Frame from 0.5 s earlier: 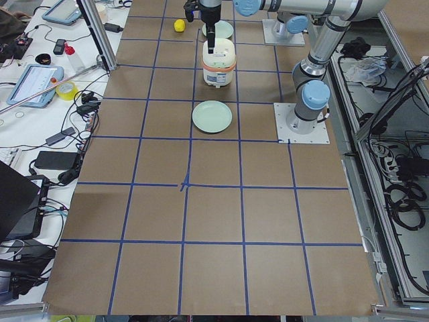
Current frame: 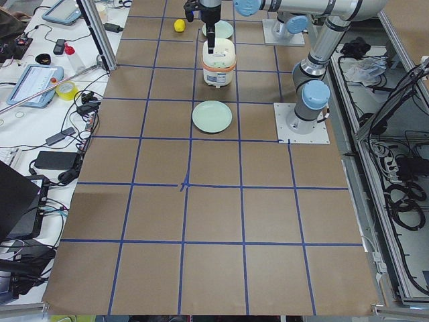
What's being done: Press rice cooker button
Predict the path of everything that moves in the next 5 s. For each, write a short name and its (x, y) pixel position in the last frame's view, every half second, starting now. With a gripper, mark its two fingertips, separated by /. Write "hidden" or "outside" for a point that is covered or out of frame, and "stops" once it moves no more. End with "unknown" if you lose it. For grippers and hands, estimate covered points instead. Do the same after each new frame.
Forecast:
right gripper: outside outside outside outside outside outside outside outside (217, 17)/(217, 16) (218, 26)/(218, 25) (219, 35)/(219, 34)

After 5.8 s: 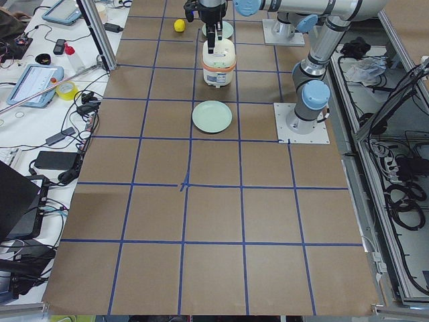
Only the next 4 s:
right gripper: (220, 40)/(220, 39) (220, 41)/(220, 40) (220, 41)/(220, 40) (218, 31)/(218, 30) (217, 19)/(217, 17) outside outside outside outside

